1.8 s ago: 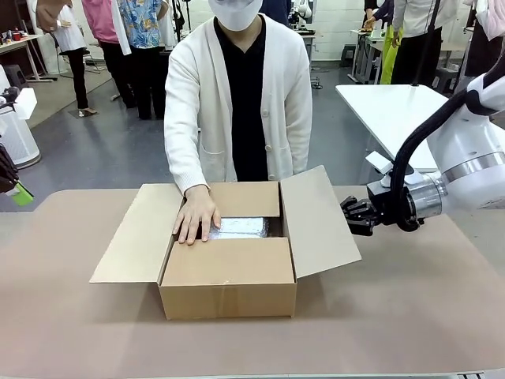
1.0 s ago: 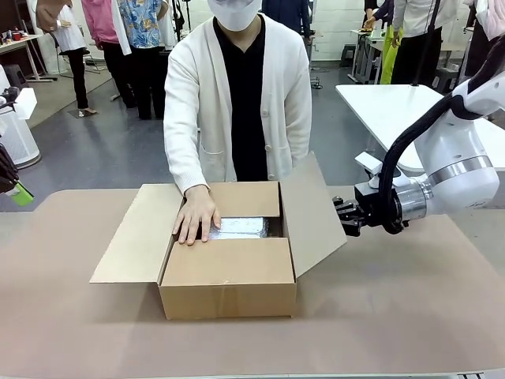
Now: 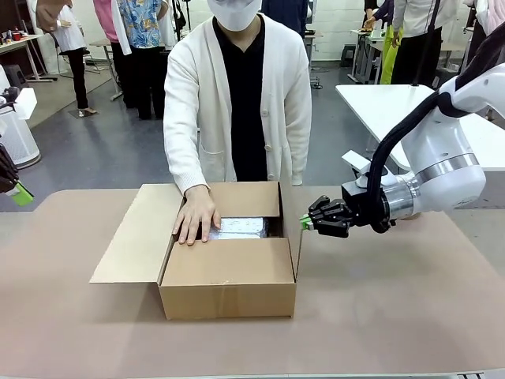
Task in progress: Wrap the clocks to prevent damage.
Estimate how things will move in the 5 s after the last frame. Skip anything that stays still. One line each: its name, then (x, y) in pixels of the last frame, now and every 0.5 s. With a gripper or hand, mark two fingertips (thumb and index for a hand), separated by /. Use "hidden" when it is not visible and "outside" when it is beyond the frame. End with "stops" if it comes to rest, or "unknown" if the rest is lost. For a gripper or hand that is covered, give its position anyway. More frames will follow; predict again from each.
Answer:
hand on the left: (218, 227)/(204, 240) (218, 227)/(204, 241) (218, 228)/(204, 241) (219, 229)/(205, 242) (219, 229)/(205, 242) (213, 150)/(208, 159) outside outside outside outside outside
robot's left gripper: (27, 202)/(27, 202) (27, 202)/(27, 202) (27, 202)/(27, 202) (27, 202)/(27, 202) (27, 202)/(27, 202) (27, 202)/(27, 202) (27, 202)/(27, 202) (27, 202)/(27, 202) (27, 202)/(27, 202) (27, 202)/(27, 202) (44, 204)/(45, 203)
robot's right gripper: (292, 227)/(292, 227) (285, 229)/(285, 230) (277, 234)/(278, 234) (270, 236)/(270, 236) stops

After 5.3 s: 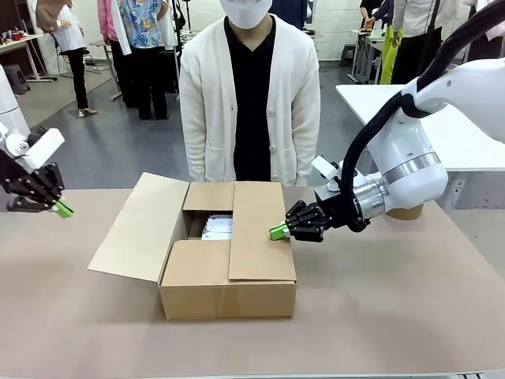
brown cardboard box: (207, 247) (207, 247) (207, 247) (207, 247) (207, 247) (207, 247) (211, 244) (220, 244) (228, 248) stops
robot's left gripper: (70, 217)/(71, 216) (81, 223)/(81, 222) (93, 224)/(93, 223) (118, 243)/(119, 242) (133, 253)/(134, 252) (148, 244)/(149, 243) (159, 227)/(159, 226) (169, 225)/(170, 224) (181, 230)/(181, 229) (190, 235)/(191, 234) (195, 236)/(196, 235)

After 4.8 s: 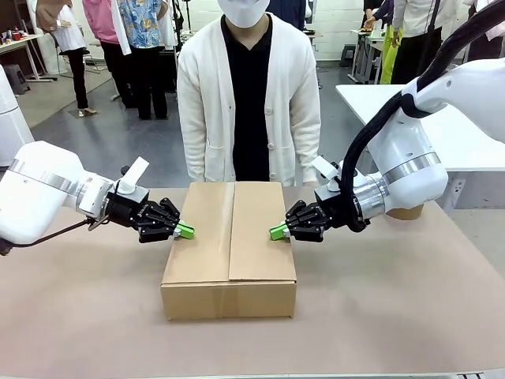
roll of brown packing tape: (403, 204) (403, 204) (381, 194) (325, 169) (275, 146) (247, 133) (254, 127) (261, 121) (246, 124) (230, 137) (230, 145)
hand on the left: outside outside outside outside (233, 154)/(228, 161) (237, 114)/(239, 126) (247, 108)/(249, 120) (257, 102)/(259, 114) (239, 102)/(240, 122) (215, 120)/(217, 126) (214, 130)/(217, 134)
hand on the right: (308, 199)/(316, 208) (353, 193)/(365, 197) (362, 179)/(375, 182) (318, 156)/(325, 162) (276, 134)/(278, 143) (247, 119)/(249, 128) (253, 111)/(255, 120) (260, 102)/(262, 113) (244, 120)/(241, 132) (229, 126)/(218, 143) (222, 125)/(228, 142)

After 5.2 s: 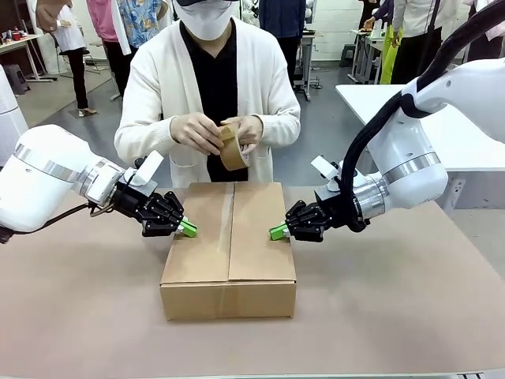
roll of brown packing tape: (234, 147) (236, 167) (235, 170) (235, 173) (234, 178) (233, 181) (233, 183) (232, 183) (231, 184) (231, 181) (232, 174)
hand on the left: (219, 130)/(221, 137) (224, 162)/(226, 170) (225, 197)/(225, 208) (228, 237)/(225, 250) (230, 271)/(224, 285) (229, 287)/(223, 300) (229, 294)/(223, 307) (233, 292)/(224, 306) (247, 277)/(232, 299) (254, 270)/(235, 296) (254, 268)/(234, 297)
hand on the right: (222, 122)/(235, 141) (236, 142)/(246, 160) (234, 147)/(245, 163) (234, 152)/(243, 168) (233, 162)/(242, 177) (232, 172)/(244, 183) (232, 174)/(244, 185) (231, 174)/(243, 186) (228, 168)/(240, 186) (228, 162)/(240, 178) (229, 156)/(240, 167)

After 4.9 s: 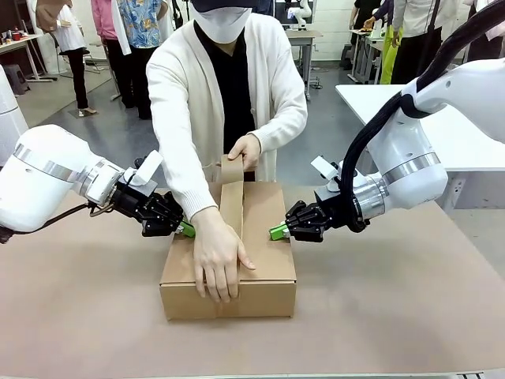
roll of brown packing tape: (232, 175) (230, 167) (229, 161) (231, 161) (233, 161) (233, 167) (232, 176) (232, 180) (233, 183) stops
hand on the left: (254, 268)/(234, 297) (253, 267)/(234, 297) (253, 267)/(234, 297) (253, 267)/(234, 297) (253, 267)/(234, 296) (253, 268)/(234, 296) (253, 268)/(235, 296) (257, 262)/(240, 291) (261, 253)/(246, 284) (260, 227)/(249, 256) (251, 185)/(249, 203)
hand on the right: (230, 157)/(241, 169) (227, 150)/(238, 161) (226, 145)/(237, 156) (230, 145)/(240, 156) (232, 149)/(241, 159) (232, 159)/(241, 166) (231, 170)/(240, 176) (231, 175)/(240, 180) stops

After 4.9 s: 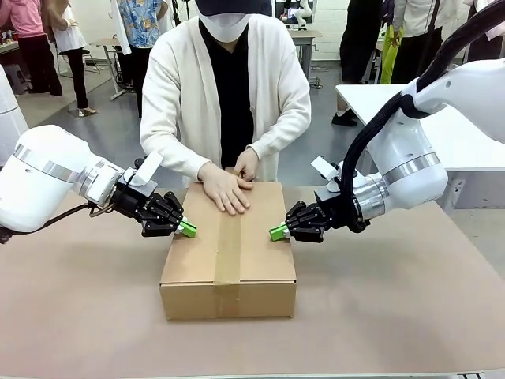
roll of brown packing tape: (234, 185) (234, 183) hidden (407, 197) (407, 198) stops
hand on the left: (252, 186)/(249, 206) (243, 180)/(251, 192) (239, 183)/(246, 190) (235, 184)/(241, 190) outside outside outside outside outside (179, 164)/(175, 172) (185, 179)/(178, 197)
hand on the right: (234, 178)/(243, 183) (231, 174)/(241, 181) (316, 176)/(330, 182) (381, 183)/(397, 186) outside outside outside outside outside (293, 169)/(292, 179) (284, 180)/(290, 200)
robot's left gripper: (196, 234)/(196, 233) (196, 234)/(196, 233) (196, 234)/(196, 233) (196, 234)/(196, 233) (196, 234)/(196, 233) (196, 234)/(196, 233) (196, 234)/(196, 233) (194, 228)/(194, 227) (143, 178)/(143, 177) (72, 175)/(72, 175) (43, 183)/(44, 183)
robot's right gripper: (270, 236)/(270, 236) (270, 236)/(270, 236) (270, 236)/(270, 236) (270, 236)/(270, 236) (270, 236)/(270, 236) (270, 236)/(270, 236) (270, 236)/(270, 236) (271, 230)/(271, 230) (322, 180)/(322, 181) (375, 200)/(375, 200) (394, 202)/(394, 203)

